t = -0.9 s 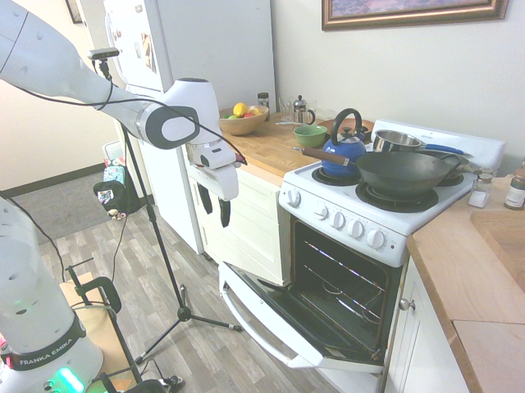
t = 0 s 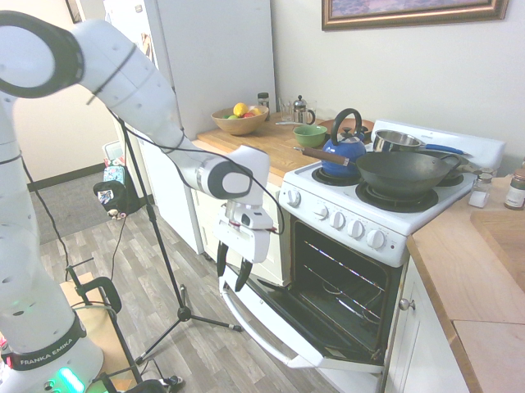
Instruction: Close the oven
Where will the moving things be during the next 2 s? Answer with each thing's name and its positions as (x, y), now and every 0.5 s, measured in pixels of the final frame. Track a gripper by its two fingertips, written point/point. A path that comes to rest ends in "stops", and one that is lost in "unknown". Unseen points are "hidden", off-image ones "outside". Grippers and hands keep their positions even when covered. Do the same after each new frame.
white oven door: (299, 322) (299, 322) (299, 322) (299, 322) (315, 309)
gripper: (239, 290)/(223, 276) (236, 330)/(220, 313) (253, 336)/(239, 318) (258, 332)/(243, 315) (266, 291)/(252, 277)

